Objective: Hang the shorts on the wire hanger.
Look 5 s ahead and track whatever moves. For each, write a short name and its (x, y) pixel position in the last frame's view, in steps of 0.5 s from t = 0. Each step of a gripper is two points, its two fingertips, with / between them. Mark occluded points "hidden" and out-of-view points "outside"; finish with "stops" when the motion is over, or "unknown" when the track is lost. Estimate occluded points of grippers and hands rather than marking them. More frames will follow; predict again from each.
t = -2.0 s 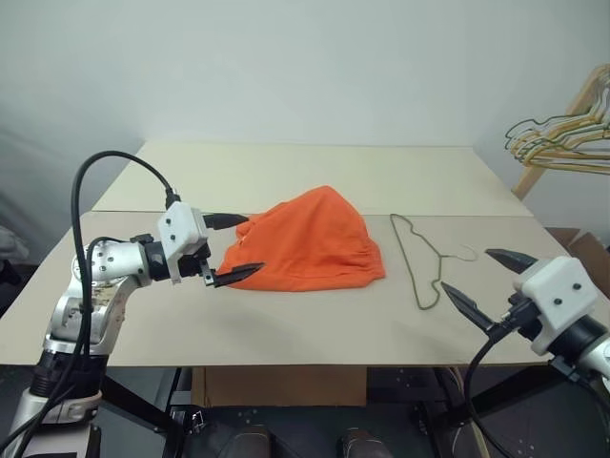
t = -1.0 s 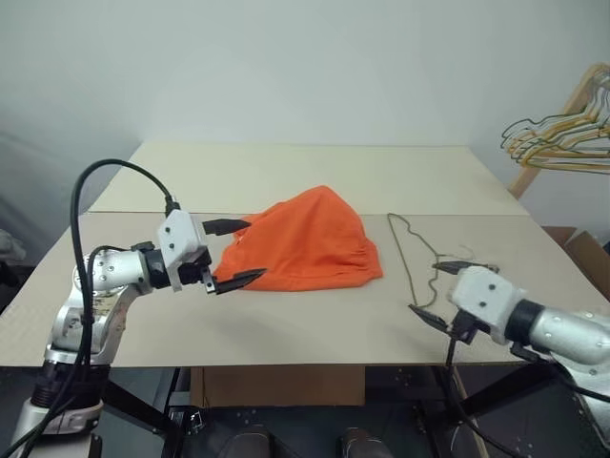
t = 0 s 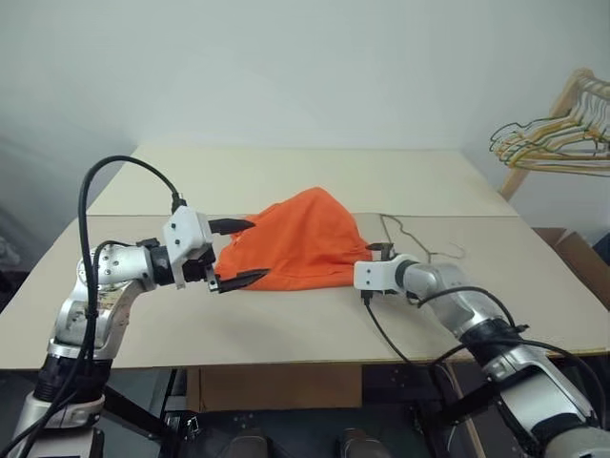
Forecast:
orange shorts: (295, 246) (296, 247) (297, 251) (299, 237) (310, 170) (321, 103) (323, 111) (313, 191) (302, 272) (298, 290) (296, 146)
left gripper: (255, 224)/(271, 270) (254, 232)/(267, 277) (238, 265)/(240, 302) (225, 250)/(225, 262) (223, 146)/(225, 153) (222, 42)/(225, 44) (224, 60)/(227, 60) (217, 210)/(216, 212) (209, 360)/(206, 363) (217, 393)/(213, 396) (220, 81)/(221, 86)
right gripper: (365, 247)/(360, 283) (367, 269)/(363, 283) (366, 278)/(365, 282) (373, 253)/(373, 257) (408, 147)/(410, 150) (443, 42)/(447, 43) (448, 49)/(451, 53) (423, 168)/(425, 172) (398, 287)/(399, 292) (386, 297)/(387, 302) (411, 88)/(409, 93)

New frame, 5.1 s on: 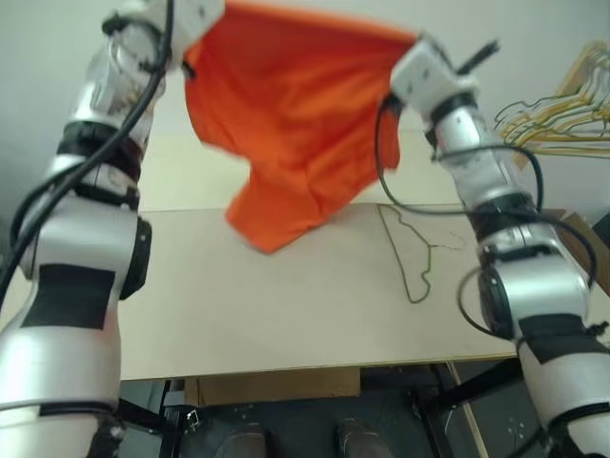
orange shorts: (295, 110) (315, 184) (298, 242) (286, 289) (282, 302) (281, 303) (280, 305) (277, 305) stops
green wire hanger: (415, 250) (426, 255) (410, 251) (403, 253) (400, 251) (404, 250) (403, 244) (391, 221) (380, 198) (365, 190) (354, 196)
left gripper: (220, 3)/(223, 9) (248, 140)/(248, 146) (249, 262)/(244, 271) (231, 366)/(223, 379) (243, 346)/(232, 375) (272, 276)/(270, 313) (288, 230)/(292, 271) (286, 205)/(292, 244) (284, 180)/(292, 217) (288, 197)/(291, 228) (294, 219)/(295, 236)
right gripper: (417, 37)/(415, 41) (405, 195)/(402, 198) (392, 256)/(390, 263) (387, 314)/(388, 325) (393, 318)/(394, 335) (405, 294)/(402, 304) (409, 273)/(407, 277) (418, 241)/(417, 246) (428, 209)/(427, 214) (423, 193)/(422, 198) (413, 197)/(412, 202)

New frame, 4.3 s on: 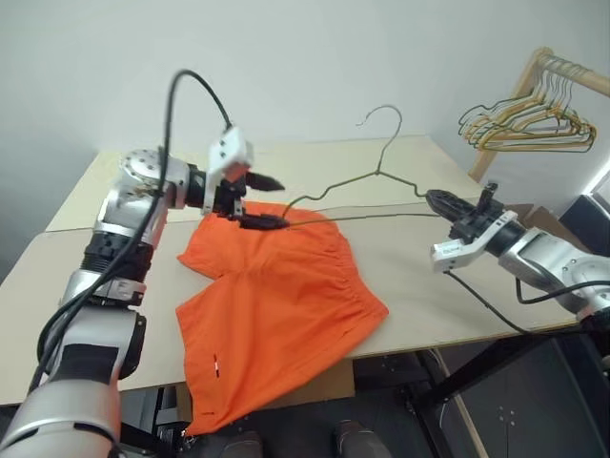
orange shorts: (273, 306) (273, 306) (273, 306) (273, 306) (276, 307) (285, 305) (287, 304) (289, 303) (288, 300) (292, 299) (284, 306)
green wire hanger: (369, 188) (358, 194) (347, 200) (340, 199) (337, 218) (336, 226) (336, 228) (375, 246) (433, 283) (446, 291) (438, 302)
left gripper: (285, 188)/(290, 224) (291, 210)/(294, 233) (298, 233)/(298, 242) (292, 231)/(292, 235) (287, 235)/(287, 239) (285, 240)/(284, 243) (285, 242)/(284, 246) (274, 204)/(276, 236) (281, 220)/(280, 263) (283, 233)/(281, 278) (281, 236)/(279, 281)
right gripper: (427, 192)/(426, 197) (417, 195)/(416, 200) (406, 199)/(405, 204) (400, 209)/(398, 232) (393, 218)/(388, 257) (386, 237)/(381, 259) (382, 252)/(379, 259) (414, 289)/(413, 293) (453, 336)/(453, 340) (463, 346)/(463, 350) (466, 361)/(466, 365)

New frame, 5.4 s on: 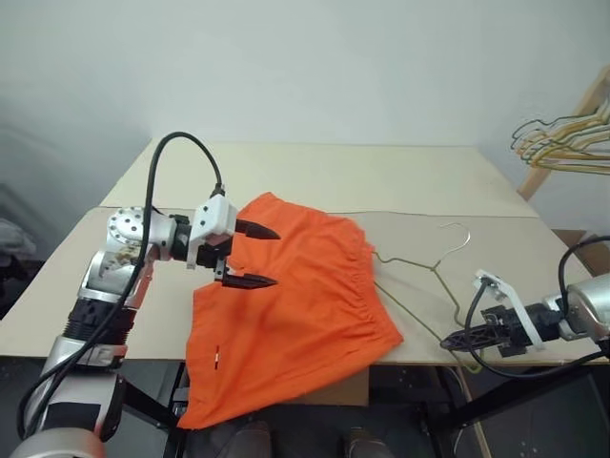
orange shorts: (288, 308) (288, 309) (288, 309) (296, 299) (291, 297) (282, 304) (279, 307) (279, 308) (278, 305) (274, 304) (270, 306)
green wire hanger: (421, 288) (403, 279) (392, 274) (399, 247) (375, 221) (347, 220) (339, 226) (336, 227) (334, 216) (334, 207) (334, 207)
left gripper: (281, 239)/(278, 282) (277, 236)/(274, 280) (273, 235)/(271, 280) (270, 226)/(270, 270) (274, 166)/(275, 215) (285, 166)/(279, 211) (293, 206)/(281, 239) (287, 220)/(283, 235) (284, 224)/(283, 230) stops
right gripper: (440, 342)/(440, 346) (420, 331)/(420, 335) (407, 324)/(407, 329) (417, 299)/(417, 303) (407, 270)/(407, 274) (392, 263)/(391, 267) (389, 263)/(388, 267) (390, 259)/(389, 262) (441, 244)/(425, 257) (452, 265)/(424, 283) (381, 297)/(362, 311)

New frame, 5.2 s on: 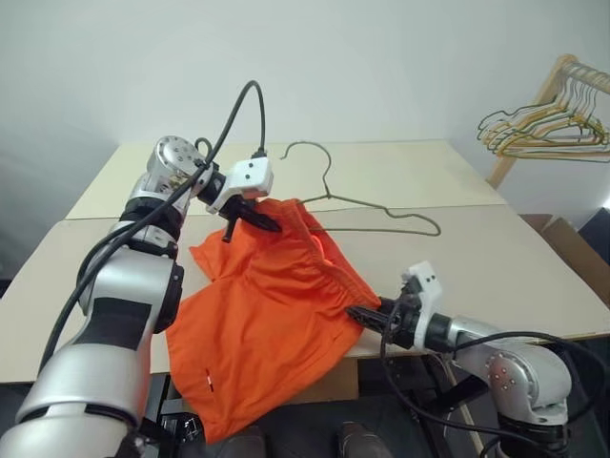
orange shorts: (269, 306) (278, 308) (308, 310) (315, 311) stops
green wire hanger: (334, 207) (330, 210) (314, 241) (309, 255) (311, 259) (312, 258) (313, 258) (313, 257) (316, 258) (325, 259) (330, 262)
left gripper: (282, 227)/(281, 232) (278, 229)/(276, 234) (265, 243)/(263, 248) (259, 254)/(257, 258) (259, 257)/(257, 261) (261, 256)/(259, 260) (263, 255)/(261, 260) (265, 248)/(263, 253) (263, 220)/(254, 257) (260, 227)/(260, 243) (258, 236)/(258, 245)
right gripper: (360, 297)/(345, 309) (371, 302)/(369, 306) (406, 283)/(405, 287) (411, 268)/(405, 282) (405, 254)/(391, 285) (359, 250)/(351, 270) (314, 247)/(311, 254) (310, 249)/(309, 253) (314, 251)/(313, 255) (325, 253)/(324, 257) (330, 256)/(329, 260)

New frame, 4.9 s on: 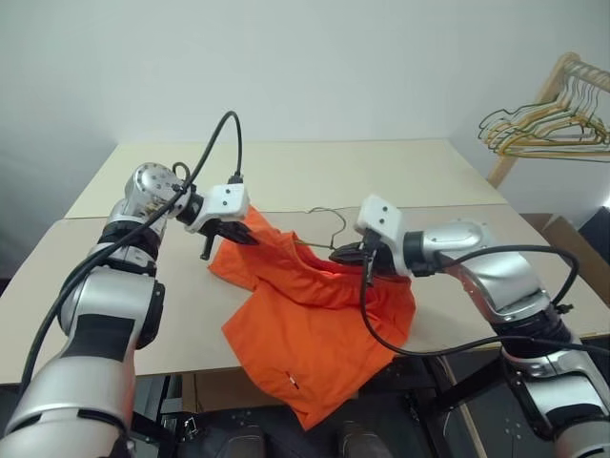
orange shorts: (315, 313) (315, 313) (315, 313) (320, 308) (326, 303) (326, 307) (329, 307) (330, 306) (330, 302) (337, 297) (345, 292)
green wire hanger: (330, 261) (333, 265) (334, 267) (341, 263) (348, 258) (349, 274) (353, 277) (352, 267) (346, 254) (353, 243) (360, 234)
left gripper: (257, 238)/(258, 244) (258, 228)/(254, 248) (257, 233)/(258, 239) (259, 230)/(259, 236) (260, 228)/(260, 233) (260, 222)/(261, 227) (258, 219)/(258, 224) (259, 219)/(259, 223) (265, 221)/(265, 226) (272, 202)/(269, 226) (286, 186)/(281, 228)
right gripper: (330, 255)/(329, 259) (333, 260)/(332, 264) (335, 262)/(334, 266) (342, 257)/(341, 261) (350, 252)/(349, 256) (354, 266)/(353, 270) (360, 268)/(359, 271) (357, 260)/(356, 263) (348, 248)/(347, 251) (354, 235)/(353, 239) (360, 225)/(359, 229)

